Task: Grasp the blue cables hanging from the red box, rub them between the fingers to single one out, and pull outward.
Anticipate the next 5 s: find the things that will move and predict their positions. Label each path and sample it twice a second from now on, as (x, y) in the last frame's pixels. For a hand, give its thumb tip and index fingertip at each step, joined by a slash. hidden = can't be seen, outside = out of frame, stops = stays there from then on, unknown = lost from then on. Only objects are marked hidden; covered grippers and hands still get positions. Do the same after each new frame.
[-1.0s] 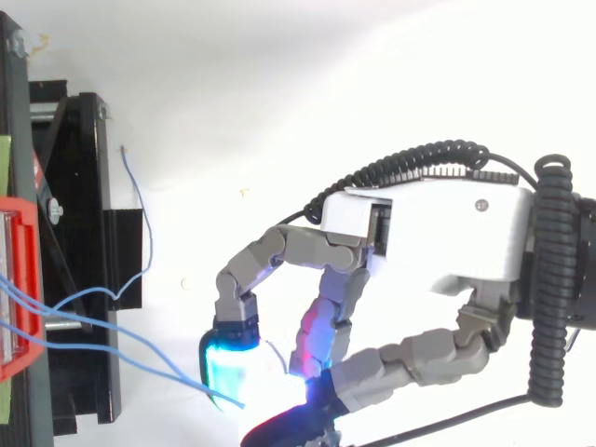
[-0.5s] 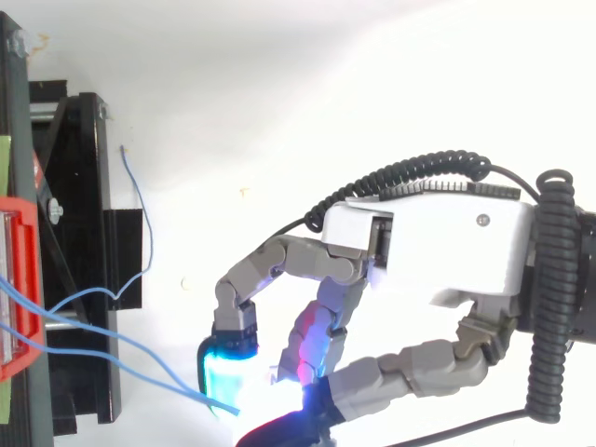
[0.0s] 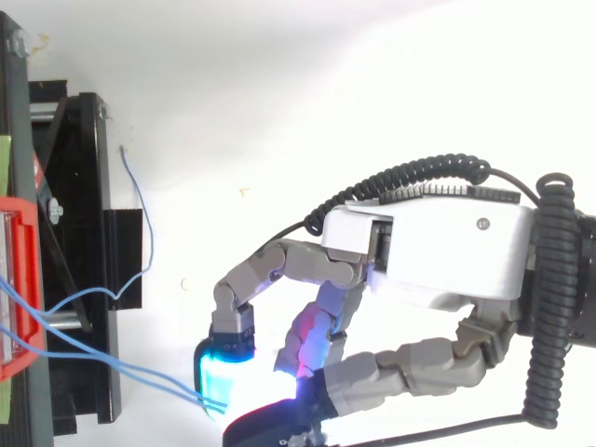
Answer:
blue cable: (142, 370) (140, 370) (143, 366) (141, 364) (136, 365) (130, 371) (130, 368) (136, 348) (142, 329) (147, 334) (147, 342)
blue cable: (121, 372) (119, 373) (117, 370) (105, 411) (103, 415) (107, 397) stops
robot hand with glowing fingertips: (229, 429)/(226, 414) (221, 424)/(220, 416) (212, 418)/(220, 417) (222, 431)/(226, 420) (228, 437)/(230, 422) (220, 429)/(226, 420) (219, 427)/(226, 420) (224, 402)/(231, 391) (230, 378)/(236, 363) (220, 381)/(223, 363) (214, 388)/(215, 370)

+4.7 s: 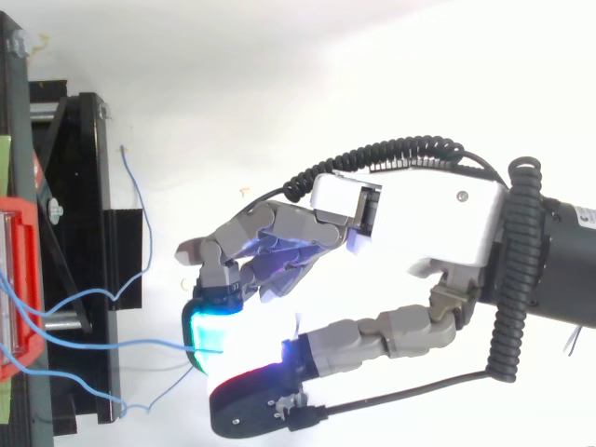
blue cable: (149, 342) (145, 342) (143, 342) (164, 340) (169, 343) (168, 347) (164, 348) stops
robot hand with glowing fingertips: (214, 388)/(215, 370) (214, 388)/(215, 370) (214, 389)/(215, 370) (245, 391)/(246, 373) (252, 394)/(250, 376) (250, 399)/(247, 380) stops

